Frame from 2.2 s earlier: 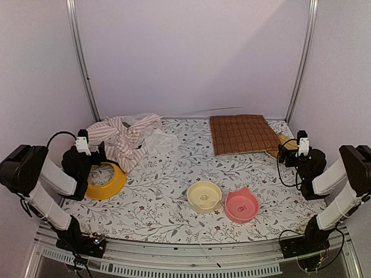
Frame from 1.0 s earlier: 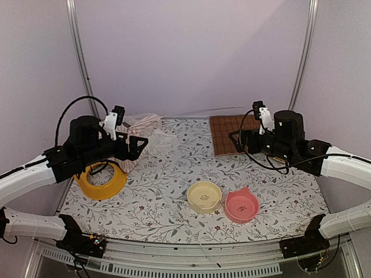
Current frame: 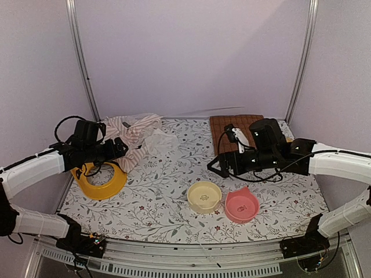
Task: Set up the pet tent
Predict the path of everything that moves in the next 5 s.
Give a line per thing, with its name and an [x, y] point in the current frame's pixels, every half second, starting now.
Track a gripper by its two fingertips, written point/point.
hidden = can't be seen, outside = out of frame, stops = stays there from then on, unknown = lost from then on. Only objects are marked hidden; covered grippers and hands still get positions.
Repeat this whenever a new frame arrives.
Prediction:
pink striped pet tent: [129, 140] [129, 140] [129, 140] [129, 140] [128, 140] [126, 139] [125, 138] [125, 137] [130, 129] [139, 122] [140, 112]
robot's left gripper: [110, 156]/[128, 148] [110, 159]/[126, 151] [110, 160]/[126, 152] [109, 161]/[126, 152] [110, 167]/[127, 160] [116, 170]/[128, 167] [119, 170]/[132, 168] [123, 165]/[129, 165] [141, 153]/[142, 153] [173, 133]/[173, 133] [175, 134]/[175, 134]
robot's right gripper: [208, 168]/[225, 163] [189, 227]/[201, 216] [196, 250]/[205, 241] [204, 258]/[210, 252] [205, 253]/[205, 253] [203, 245]/[203, 244] [203, 242]/[204, 242] [204, 238]/[204, 238] [202, 221]/[202, 221] [207, 189]/[207, 189] [183, 169]/[183, 169]

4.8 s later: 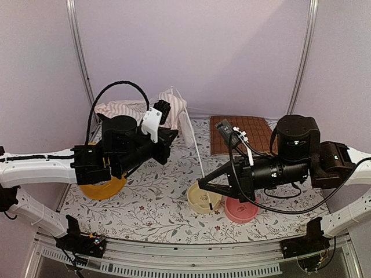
pink striped pet tent: [145, 118] [134, 106] [134, 108] [132, 116] [136, 129] [140, 141] [139, 144] [122, 137] [125, 138] [125, 136] [124, 134]
robot's left gripper: [178, 134]/[178, 134] [169, 138]/[170, 138] [171, 144]/[171, 144] [164, 155]/[165, 155] [170, 147]/[170, 147] [166, 184]/[166, 185] [168, 184]/[170, 186] [157, 173]/[163, 177] [125, 173]/[134, 174] [128, 168]/[142, 167] [139, 156]/[139, 156]
robot's right gripper: [199, 182]/[199, 182] [179, 170]/[179, 170] [175, 152]/[175, 152] [190, 174]/[190, 174] [211, 199]/[212, 198] [211, 225]/[212, 225] [211, 229]/[211, 229] [204, 226]/[204, 226] [203, 223]/[203, 223] [200, 220]/[201, 220] [197, 213]/[198, 213]

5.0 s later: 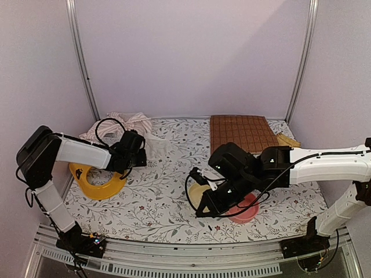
pink striped pet tent: [124, 134] [132, 127] [131, 129] [123, 124] [111, 116] stops
yellow double bowl holder: [99, 174] [99, 174] [99, 174] [96, 182] [94, 192] stops
robot's left gripper: [138, 156]/[138, 156] [147, 155]/[147, 155] [165, 165]/[165, 165] [175, 170]/[175, 170] [183, 210]/[183, 210] [156, 177]/[161, 179] [105, 127]/[117, 126] [106, 122]/[119, 127] [108, 112]/[120, 119] [109, 110]/[119, 116] [114, 113]/[116, 114]
robot's right gripper: [198, 214]/[198, 214] [198, 202]/[199, 202] [196, 195]/[196, 195] [186, 178]/[186, 178] [189, 147]/[189, 147] [186, 146]/[187, 146] [184, 149]/[184, 149] [180, 144]/[181, 144] [180, 146]/[180, 146] stops

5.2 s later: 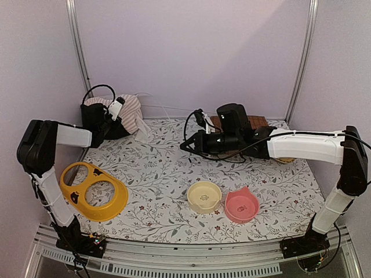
pink striped pet tent: [114, 117] [128, 118] [141, 123] [143, 140] [149, 135] [155, 125] [159, 136] [173, 160] [195, 193] [201, 200] [200, 199]
yellow double bowl holder: [94, 192] [94, 192] [93, 193] [90, 201] [88, 208] stops
robot's left gripper: [116, 113]/[116, 113] [144, 111]/[144, 111] [179, 146]/[179, 146] [189, 167]/[189, 167] [198, 151]/[198, 151] [214, 124]/[214, 125] [217, 134]/[217, 134] [222, 193]/[222, 193] [209, 174]/[212, 184] [175, 156]/[187, 163] [165, 168]/[177, 170]
robot's right gripper: [181, 147]/[182, 147] [195, 151]/[195, 151] [205, 163]/[205, 163] [201, 170]/[201, 170] [221, 134]/[221, 134] [230, 113]/[230, 113] [210, 129]/[210, 129] [221, 111]/[221, 111] [220, 119]/[221, 119] [226, 157]/[238, 156] [237, 204]/[252, 194]

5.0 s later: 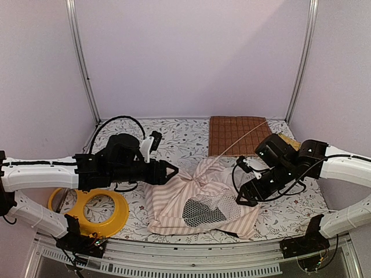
pink striped pet tent: [200, 200] [192, 190] [184, 179] [174, 165] [162, 139] [159, 142] stops
robot's left gripper: [165, 168]/[177, 170] [160, 164]/[173, 165] [156, 164]/[168, 164] [148, 152]/[159, 151] [141, 155]/[152, 155] [145, 169]/[155, 168] [152, 173]/[162, 172] [153, 171]/[162, 171] [152, 168]/[161, 168] [151, 168]/[160, 167] [150, 170]/[159, 170]
robot's right gripper: [237, 202]/[252, 193] [238, 211]/[245, 205] [232, 195]/[233, 194] [198, 160]/[199, 159] [168, 140]/[180, 138] [198, 150]/[215, 144] [241, 202]/[258, 196] [260, 224]/[273, 219] [262, 227]/[272, 223] [265, 225]/[271, 223] [266, 229]/[270, 227]

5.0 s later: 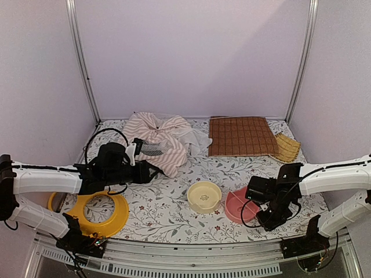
pink striped pet tent: [159, 142] [159, 142] [157, 142] [157, 141] [156, 141] [156, 139] [155, 137] [152, 133] [152, 132] [155, 135] [165, 145]
robot's left gripper: [150, 170]/[159, 170] [146, 174]/[155, 174] [160, 180]/[170, 185] [166, 172]/[177, 179] [165, 174]/[174, 179] [166, 166]/[167, 166] [178, 164]/[178, 164] [176, 172]/[176, 172] [178, 195]/[178, 195] [183, 196]/[183, 196] [196, 223]/[196, 223]
robot's right gripper: [266, 229]/[270, 227] [261, 229]/[261, 229] [254, 223]/[254, 223] [253, 221]/[254, 221] [254, 221]/[254, 221] [245, 218]/[245, 218] [210, 204]/[211, 204] [198, 173]/[198, 173] [190, 148]/[191, 148] [184, 146]/[184, 146] [199, 179]/[199, 179]

